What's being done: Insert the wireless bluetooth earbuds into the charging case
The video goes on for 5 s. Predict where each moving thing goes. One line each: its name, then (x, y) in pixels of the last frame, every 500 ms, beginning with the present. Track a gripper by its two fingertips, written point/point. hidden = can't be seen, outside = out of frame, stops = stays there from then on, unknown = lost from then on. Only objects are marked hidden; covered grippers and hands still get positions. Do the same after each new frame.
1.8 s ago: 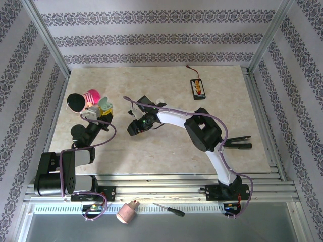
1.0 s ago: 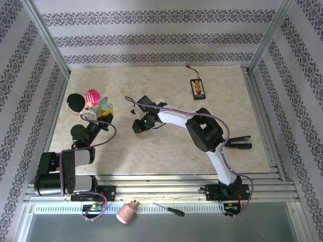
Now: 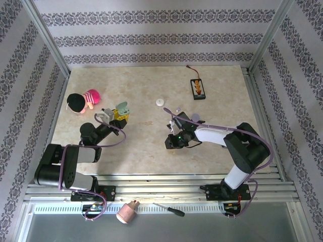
mint green charging case: (123, 108) (124, 109) (125, 110) (125, 110) (125, 110) (126, 110) (127, 111) (134, 113) (146, 115) (151, 115) (151, 115)
mint green earbud: hidden (170, 146) (169, 146) (169, 146) (168, 146) (168, 147) (168, 146) (166, 137) (164, 124) hidden hidden
robot's left gripper: (122, 111)/(127, 114) (124, 112)/(128, 115) (124, 112)/(128, 115) (125, 112)/(129, 116) (125, 112)/(129, 116) (125, 112)/(129, 116) (125, 112)/(129, 116) (133, 115)/(136, 119) (146, 115)/(149, 120) (150, 115)/(153, 120) (151, 116)/(154, 121)
robot's right gripper: (167, 147)/(169, 147) (167, 140)/(173, 139) (165, 143)/(170, 143) (166, 144)/(170, 144) (166, 145)/(170, 145) (167, 145)/(169, 145) (166, 145)/(168, 145) (168, 135)/(170, 135) (160, 117)/(162, 116) (151, 116)/(153, 116) (149, 117)/(151, 116)

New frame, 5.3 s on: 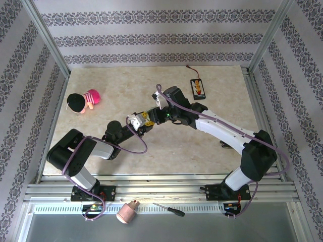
mint green charging case: (151, 114) (152, 114) (153, 116) (153, 117) (152, 115) (151, 114) (151, 113) (152, 115) (154, 108) (151, 103) (147, 107)
robot's left gripper: (151, 114)/(154, 119) (150, 114)/(154, 119) (152, 117)/(155, 122) (152, 117)/(155, 122) (150, 115)/(154, 120) (150, 112)/(154, 117) (151, 111)/(154, 115) (147, 107)/(157, 120) (140, 112)/(152, 127) (137, 118)/(149, 131) (135, 118)/(148, 131)
robot's right gripper: (149, 116)/(151, 115) (148, 118)/(155, 116) (152, 108)/(167, 104) (153, 109)/(167, 108) (157, 109)/(169, 111) (155, 112)/(159, 118) (154, 108)/(154, 112) (154, 110)/(154, 113) (158, 104)/(159, 106) (153, 98)/(155, 100) (145, 104)/(150, 106)

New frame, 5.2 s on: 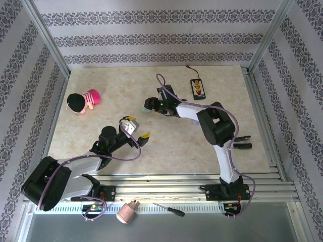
purple charging case: (195, 119) (195, 119) (195, 119) hidden hidden hidden hidden hidden (173, 142) stops
robot's left gripper: (136, 119)/(148, 133) (144, 122)/(154, 136) (148, 119)/(158, 133) (148, 120)/(158, 134) (148, 120)/(159, 134) (144, 116)/(156, 131) (143, 118)/(154, 132) (143, 119)/(155, 133) (161, 129)/(169, 141) (167, 131)/(174, 142) (170, 131)/(178, 144)
robot's right gripper: (147, 104)/(154, 107) (174, 105)/(188, 107) (193, 118)/(204, 119) (193, 118)/(200, 119) (185, 123)/(191, 123) (177, 144)/(183, 142) (170, 144)/(181, 142) (166, 145)/(176, 143) (186, 133)/(196, 135) (188, 135)/(198, 137) (188, 136)/(198, 138)

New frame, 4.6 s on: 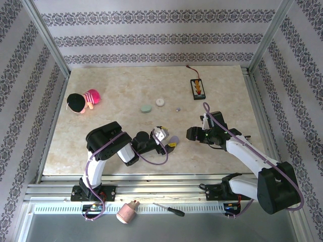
purple charging case: (174, 141) (174, 141) (174, 140) (174, 136) (176, 131) (177, 129) (177, 125) (177, 119) stops
robot's left gripper: (167, 130)/(175, 142) (169, 132)/(178, 144) (171, 136)/(176, 143) (171, 136)/(175, 141) (175, 128)/(178, 134) (174, 127)/(178, 134) (171, 123)/(180, 136) (174, 117)/(182, 128) (176, 116)/(182, 123) stops
robot's right gripper: (188, 134)/(198, 137) (188, 136)/(198, 138) (188, 136)/(199, 138) (185, 132)/(194, 135) (178, 126)/(182, 130) (179, 125)/(180, 127) (181, 120)/(182, 121) (182, 114)/(182, 116) stops

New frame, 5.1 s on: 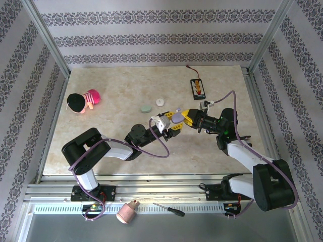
purple charging case: (178, 117) (178, 117) (178, 117) (178, 117) (178, 117) (178, 118) (178, 118) (178, 118) (178, 119) (172, 122) (165, 125)
robot's left gripper: (176, 115)/(182, 123) (177, 114)/(183, 123) (177, 114)/(183, 123) (177, 115)/(183, 123) (177, 115)/(183, 124) (178, 114)/(183, 123) (178, 115)/(183, 124) (178, 115)/(183, 122) (179, 116)/(183, 122) (168, 119)/(171, 126) (167, 123)/(168, 130)
robot's right gripper: (182, 113)/(182, 115) (182, 113)/(182, 115) (182, 113)/(182, 115) (182, 113)/(182, 115) (182, 113)/(182, 115) (182, 114)/(182, 116) (182, 114)/(182, 116) (182, 114)/(182, 116) (183, 112)/(182, 118) (179, 116)/(182, 118) (169, 133)/(176, 120)

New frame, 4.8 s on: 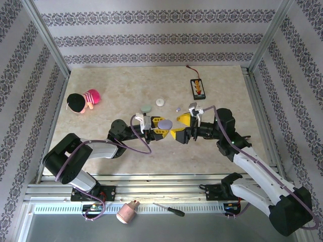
robot's right gripper: (171, 130)/(177, 120) (167, 130)/(175, 118) (170, 120)/(179, 111) (170, 117)/(180, 109) (168, 121)/(172, 115) (168, 121)/(168, 120) (169, 117)/(169, 117) (168, 118)/(168, 118) (167, 119)/(167, 119) (167, 119)/(168, 118) (168, 122)/(173, 113)

